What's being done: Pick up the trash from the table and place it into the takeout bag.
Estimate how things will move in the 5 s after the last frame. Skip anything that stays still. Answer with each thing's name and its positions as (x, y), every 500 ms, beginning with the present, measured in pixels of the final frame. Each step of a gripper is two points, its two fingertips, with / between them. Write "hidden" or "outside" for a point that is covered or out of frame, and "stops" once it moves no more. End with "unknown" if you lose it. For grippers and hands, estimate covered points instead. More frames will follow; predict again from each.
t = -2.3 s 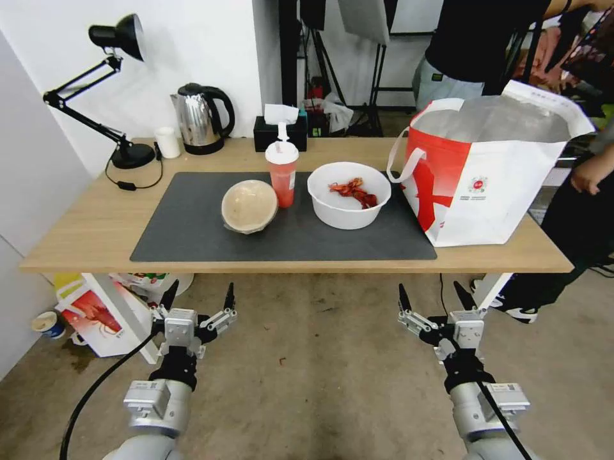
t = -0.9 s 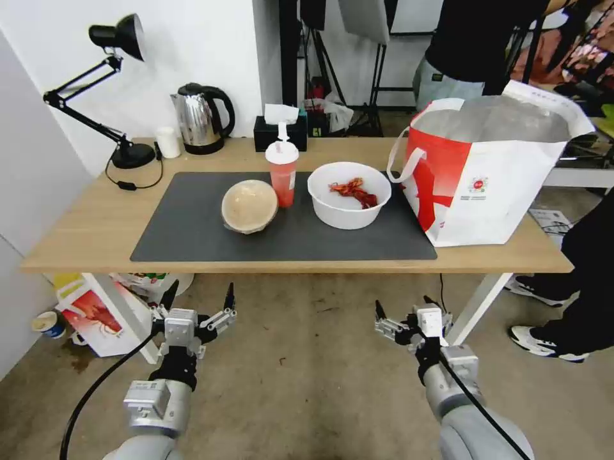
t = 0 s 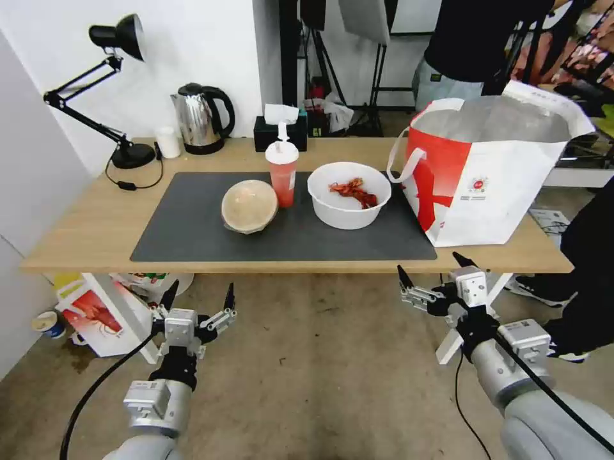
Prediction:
robot's right gripper: (453, 254)/(399, 266) (446, 232)/(393, 246) (429, 206)/(381, 224) (395, 169)/(354, 195) (354, 158)/(324, 188) (344, 147)/(319, 178) (344, 155)/(324, 187) (351, 153)/(331, 183) (346, 161)/(326, 190) (345, 177)/(328, 207) (344, 181)/(327, 211)

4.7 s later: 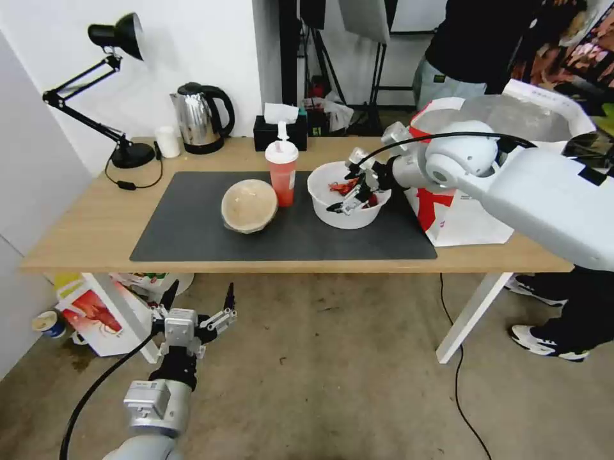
white plastic bowl with food scraps: (349, 195) (349, 195) (349, 195) (349, 195) (349, 195) (349, 195) (349, 195) (350, 195) (355, 197) (359, 195) (359, 175)
robot's right gripper: (345, 179)/(327, 209) (347, 186)/(329, 216) (348, 195)/(332, 224) (351, 200)/(335, 229) (355, 196)/(339, 225) (356, 194)/(340, 222) (352, 200)/(339, 223) (347, 212)/(343, 220) (343, 218)/(343, 218) (341, 217)/(341, 218) (337, 188)/(337, 189)

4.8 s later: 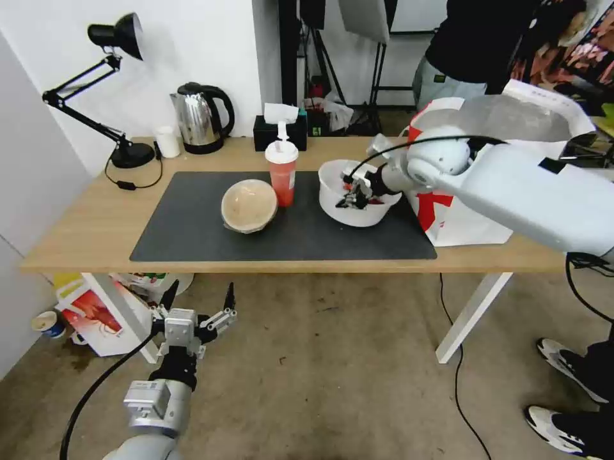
white plastic bowl with food scraps: (360, 193) (358, 155) (351, 105) (359, 76) (367, 47) (384, 46) (408, 63) (432, 80) (452, 93) (460, 107) (459, 120)
robot's right gripper: (338, 206)/(338, 206) (334, 168)/(334, 169) (326, 114)/(326, 115) (332, 75)/(332, 76) (342, 39)/(341, 39) (348, 25)/(347, 25) (381, 47)/(381, 47) (406, 80)/(406, 80) (426, 94)/(425, 94) (443, 103)/(443, 103) (438, 120)/(438, 120)

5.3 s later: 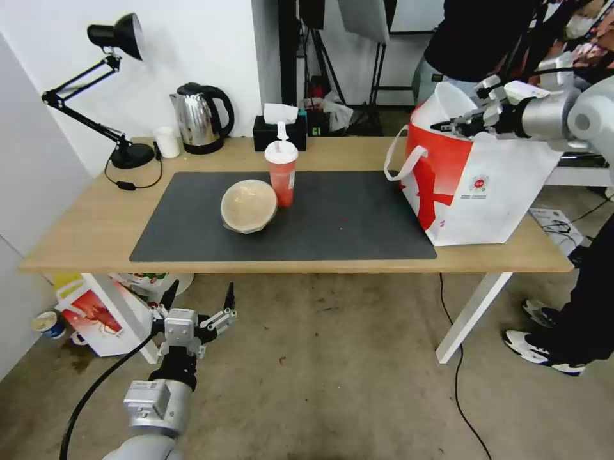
robot's right gripper: (434, 126)/(433, 126) (429, 126)/(426, 128) (440, 106)/(417, 117) (450, 101)/(419, 117) (460, 80)/(428, 95) (451, 47)/(414, 62) (436, 51)/(396, 57) (415, 98)/(374, 106) (406, 135)/(363, 143) (424, 163)/(373, 172) (445, 198)/(386, 206)

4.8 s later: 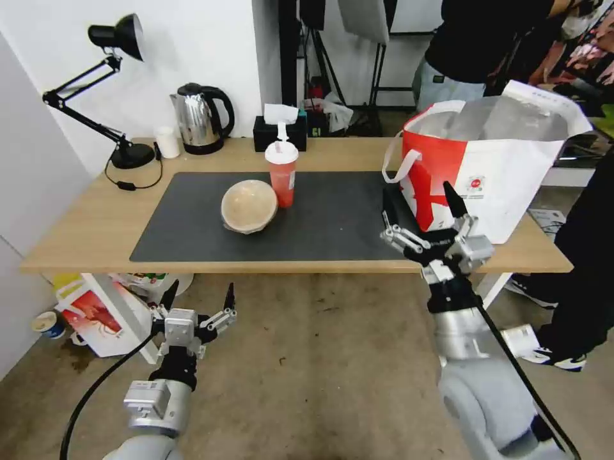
robot's right gripper: (444, 183)/(386, 190) (447, 213)/(388, 220) (440, 236)/(385, 245) (445, 259)/(389, 264) (448, 276)/(393, 279) (444, 292)/(389, 293) (439, 298)/(386, 299) (436, 298)/(384, 300) (432, 300)/(380, 302) (432, 295)/(380, 297) (431, 290)/(380, 292)

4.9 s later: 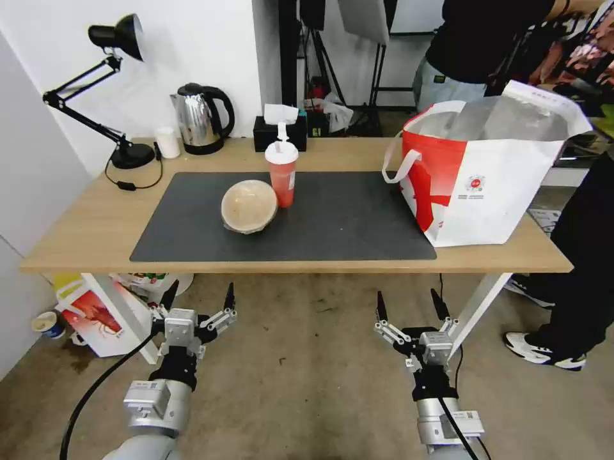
robot's right gripper: (431, 291)/(380, 293) (427, 290)/(377, 292) (436, 269)/(381, 273) (448, 209)/(387, 217) (414, 177)/(367, 184) (369, 161)/(332, 166) (341, 166)/(305, 172) (322, 175)/(287, 185) (314, 171)/(279, 182) (319, 169)/(286, 179) (321, 168)/(288, 175)

